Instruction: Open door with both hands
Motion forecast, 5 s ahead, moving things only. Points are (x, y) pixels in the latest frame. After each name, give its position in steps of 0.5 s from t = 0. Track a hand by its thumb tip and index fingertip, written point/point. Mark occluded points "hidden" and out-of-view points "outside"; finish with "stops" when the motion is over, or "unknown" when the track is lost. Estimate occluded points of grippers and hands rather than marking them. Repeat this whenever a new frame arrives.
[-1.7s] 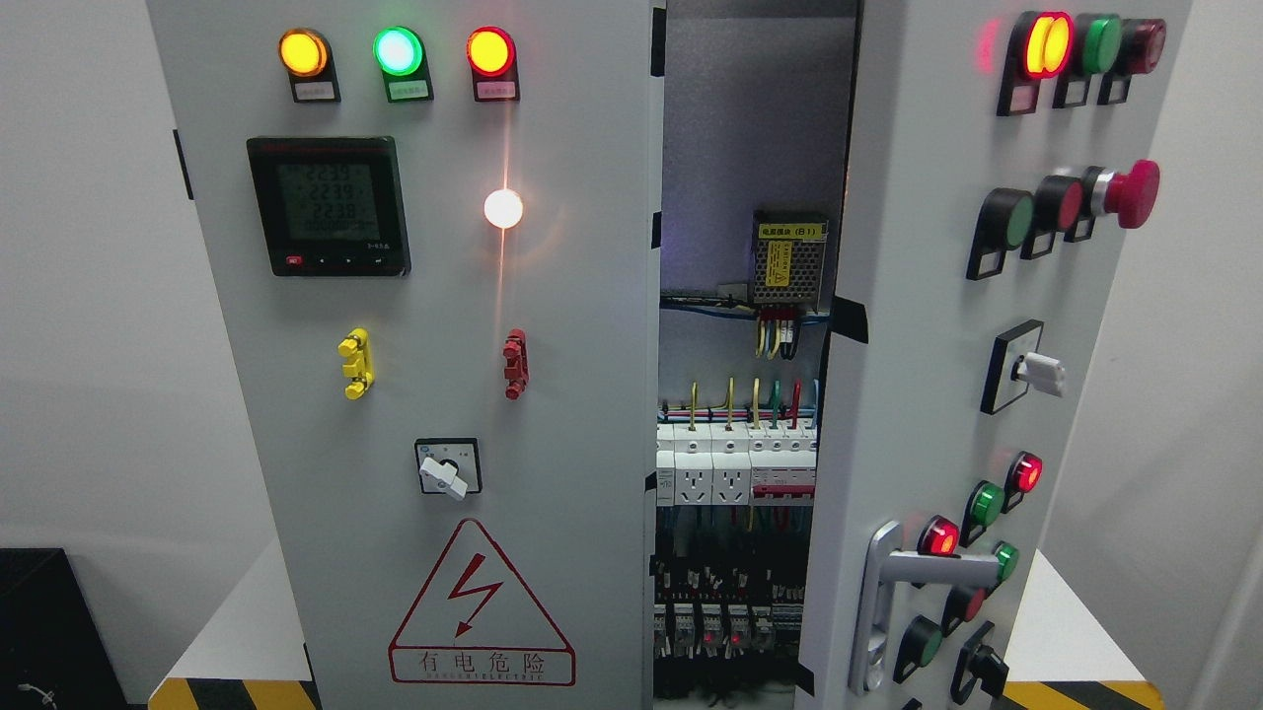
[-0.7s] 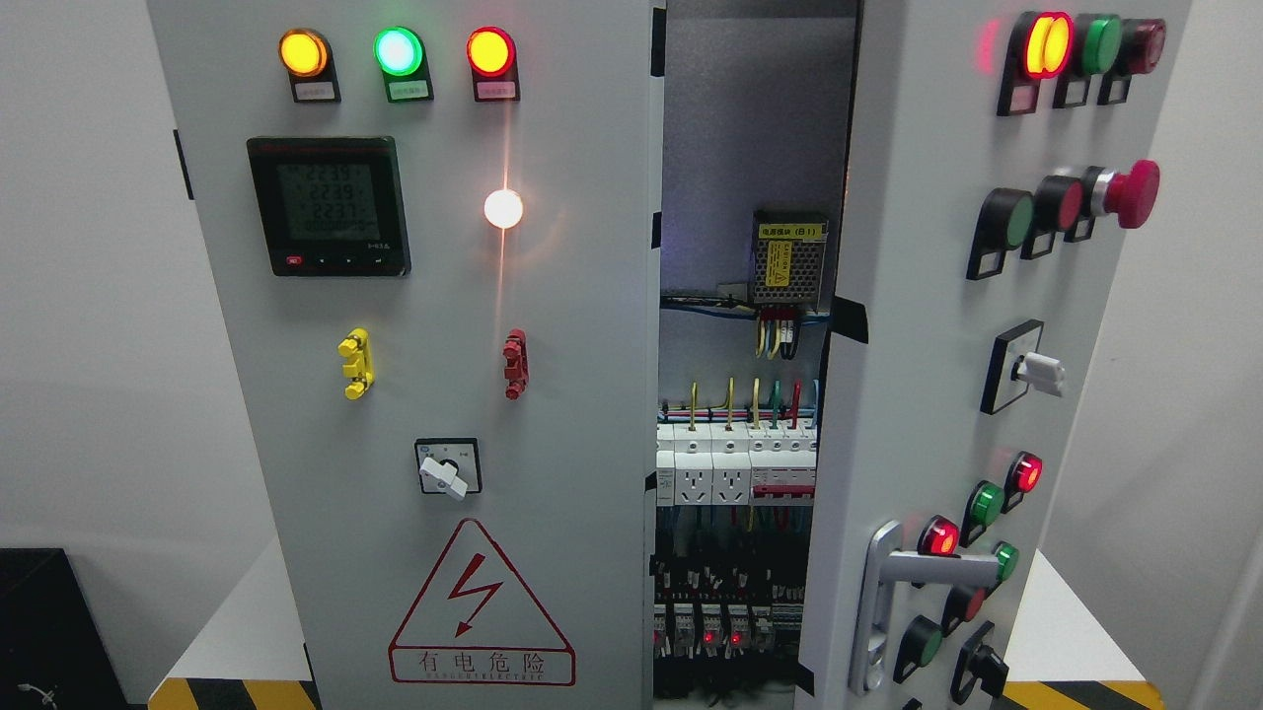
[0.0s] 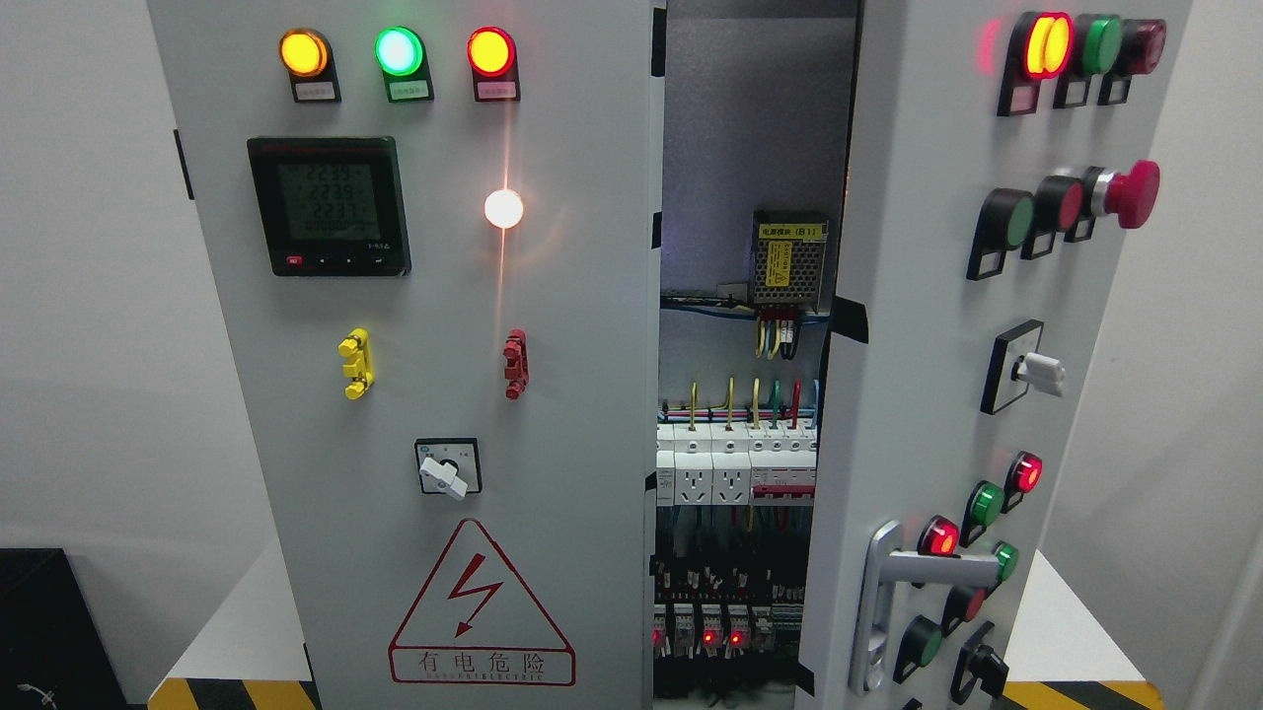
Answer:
left hand: outside outside outside outside outside (427, 646)/(563, 594) (463, 525)/(605, 491) (489, 402)/(649, 392) (550, 305)/(719, 319) (647, 277)/(807, 307) (718, 274)/(847, 314)

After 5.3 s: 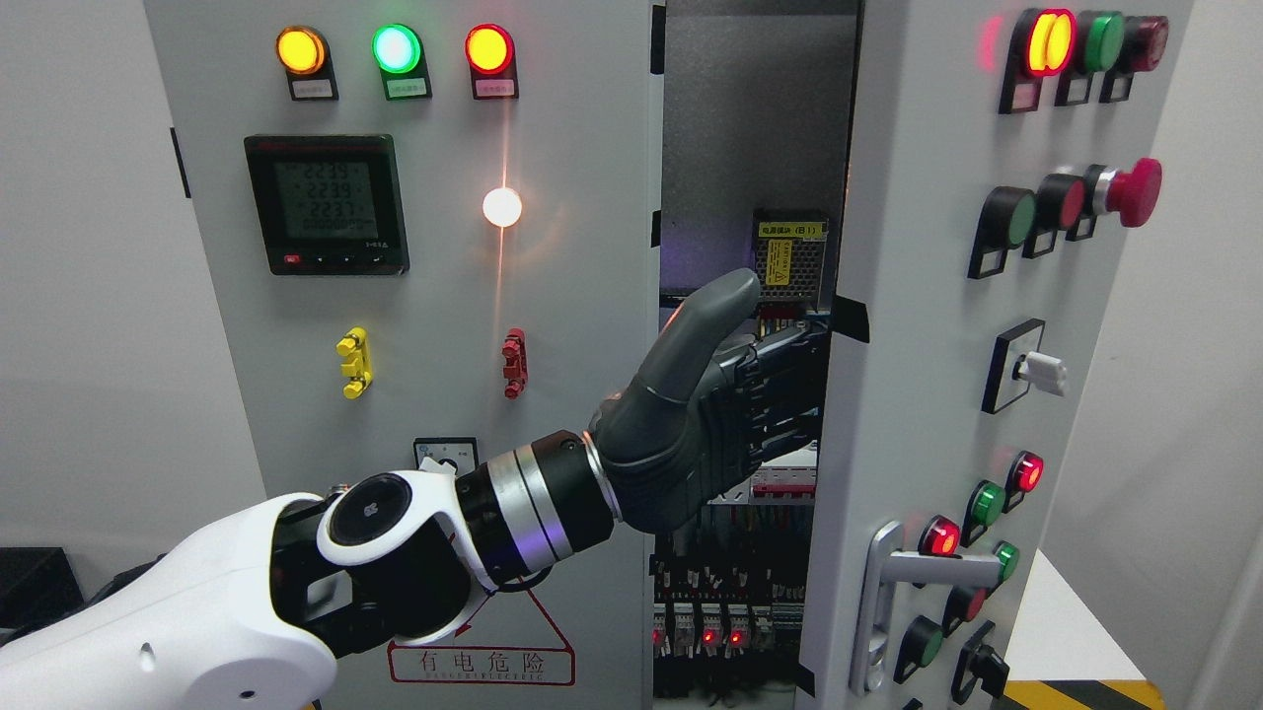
grey cabinet door with handle and push buttons: (973, 339) (997, 337) (1022, 335) (1095, 348) (1147, 372) (1163, 385) (1166, 391) stops
left hand: (752, 278)/(860, 321) (805, 286)/(906, 333) (859, 293)/(952, 344) (947, 331)/(1059, 380) (1061, 369)/(1209, 425) (1193, 378)/(1257, 432) (1261, 394)/(1261, 459) (1261, 474)/(1261, 521) (1261, 515)/(1261, 554) (1261, 505)/(1261, 548) (1205, 481)/(1216, 530)

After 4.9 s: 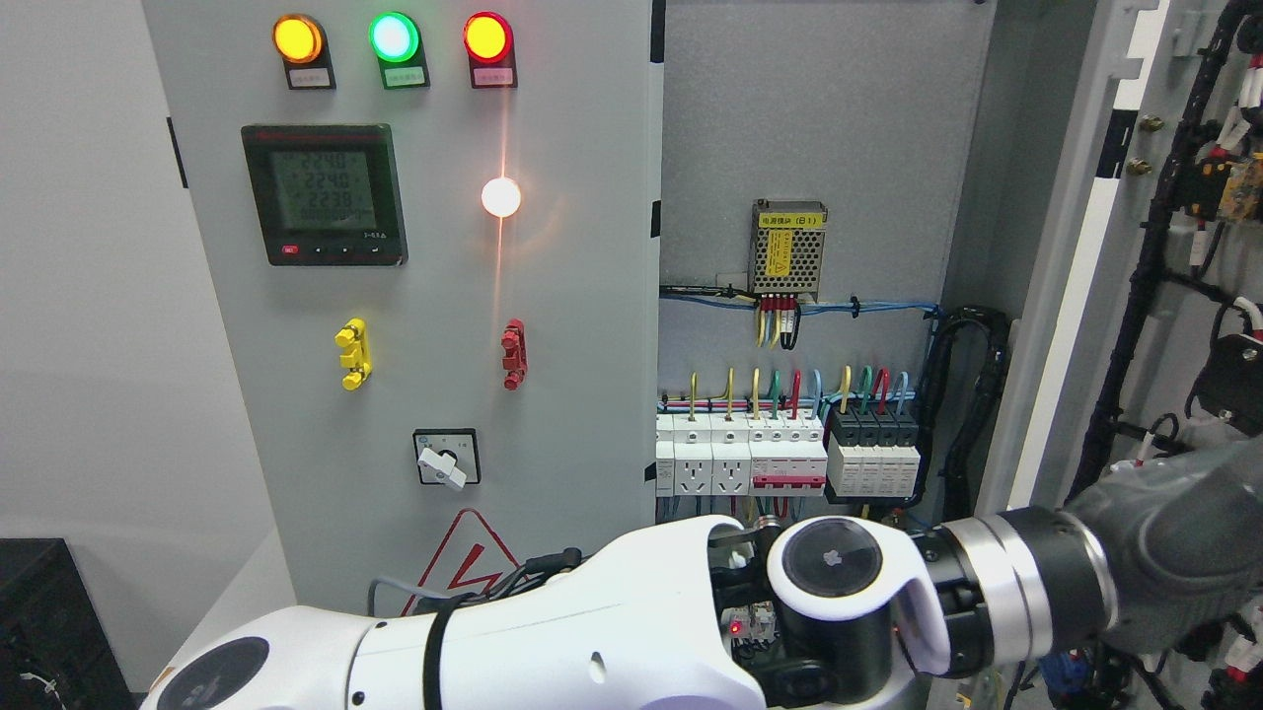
left hand: (1261, 465)/(1261, 517) (1061, 522)/(1100, 564) (861, 578)/(939, 611) (701, 623)/(809, 649) outside outside outside outside outside outside outside

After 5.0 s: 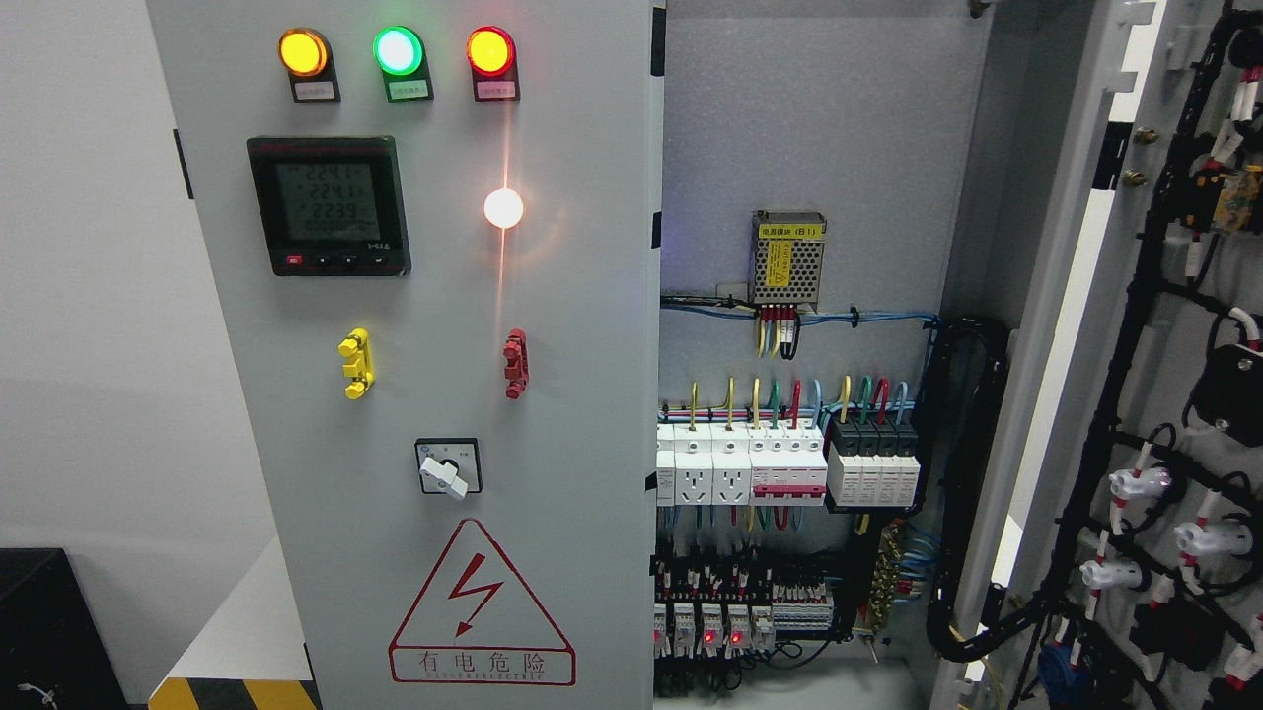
right hand: outside outside outside outside outside outside outside (791, 659)/(742, 570) (779, 612)/(732, 534) (761, 540)/(720, 480) (754, 489)/(715, 440)

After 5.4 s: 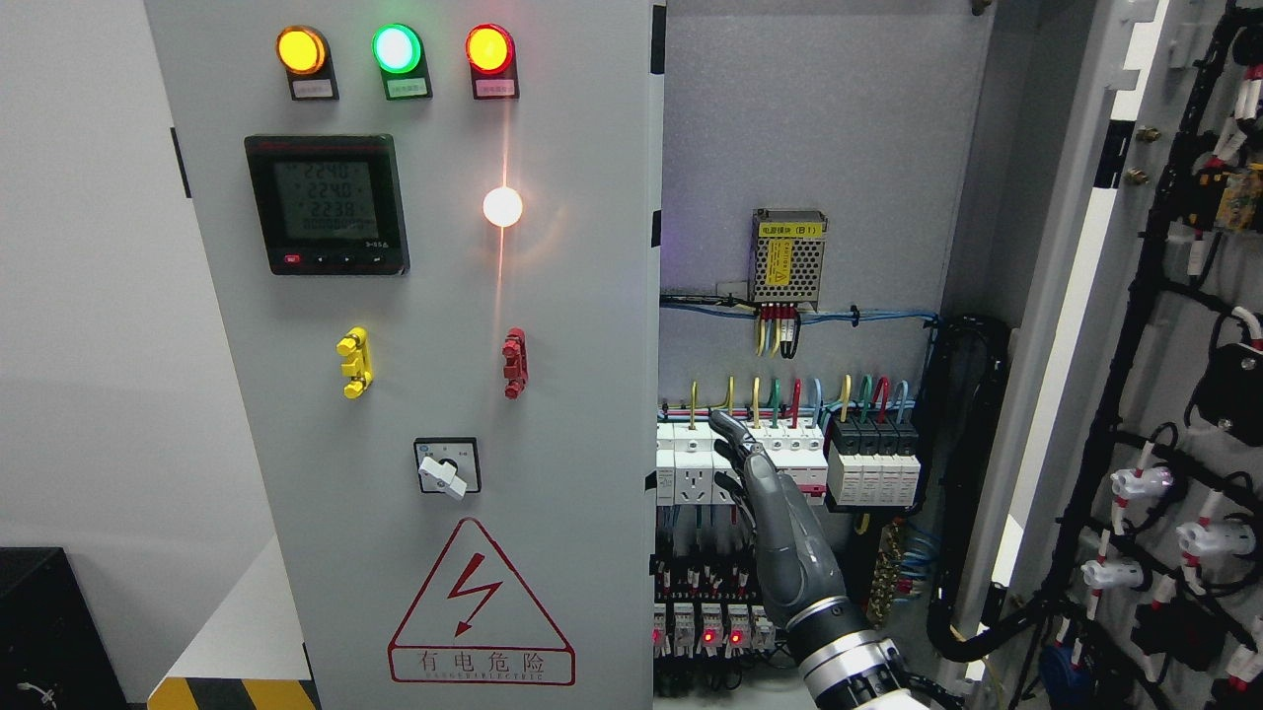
right hand: (756, 458)/(712, 416) (746, 435)/(701, 402) (733, 424)/(682, 398) (731, 410)/(673, 388) (728, 402)/(662, 383) (728, 395)/(657, 379) (732, 394)/(654, 380) (736, 391)/(655, 377) (736, 389)/(652, 376) stops

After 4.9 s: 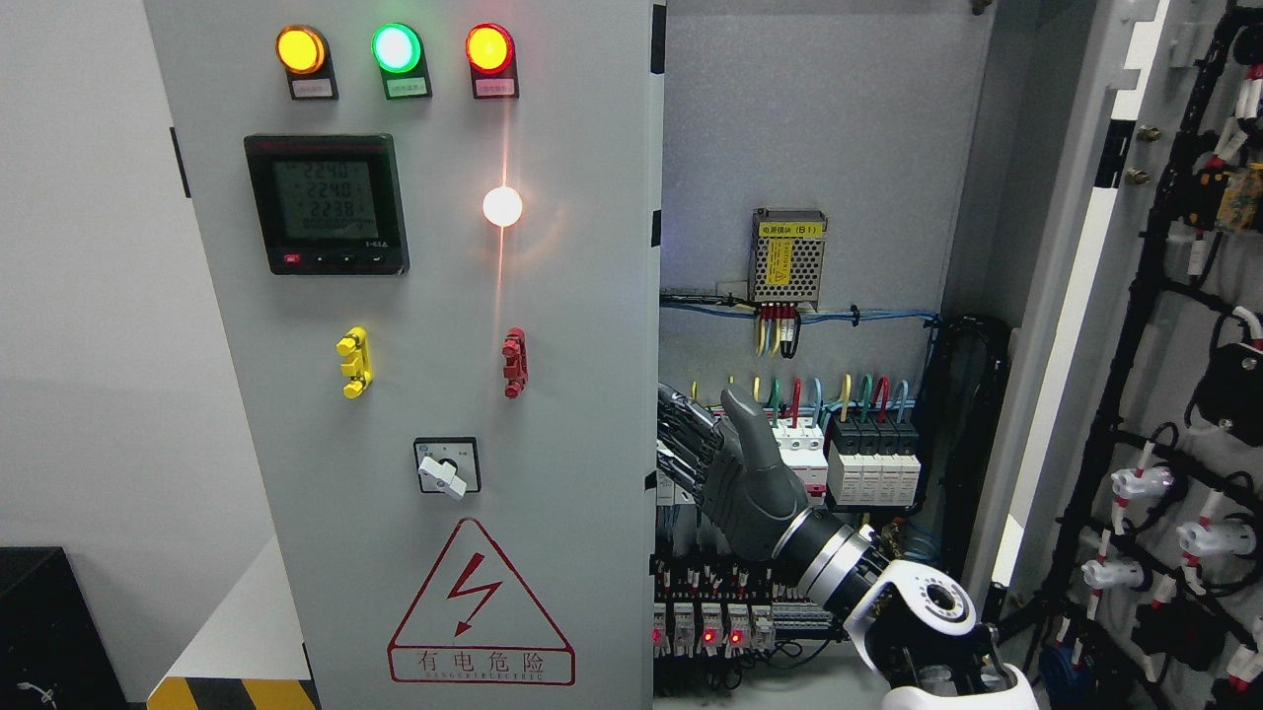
grey cabinet door with meter and warning sign: (442, 331) (442, 331) (440, 331) (435, 331) (419, 328) (400, 327) (388, 327) stops
right hand: (726, 391)/(643, 381) (727, 391)/(643, 381) (733, 392)/(643, 385) (731, 394)/(640, 387) (715, 400)/(621, 398) (718, 410)/(605, 404) (716, 434)/(591, 426) (696, 467)/(578, 463) (673, 503)/(570, 506) (648, 537)/(561, 546) (624, 558)/(547, 572)

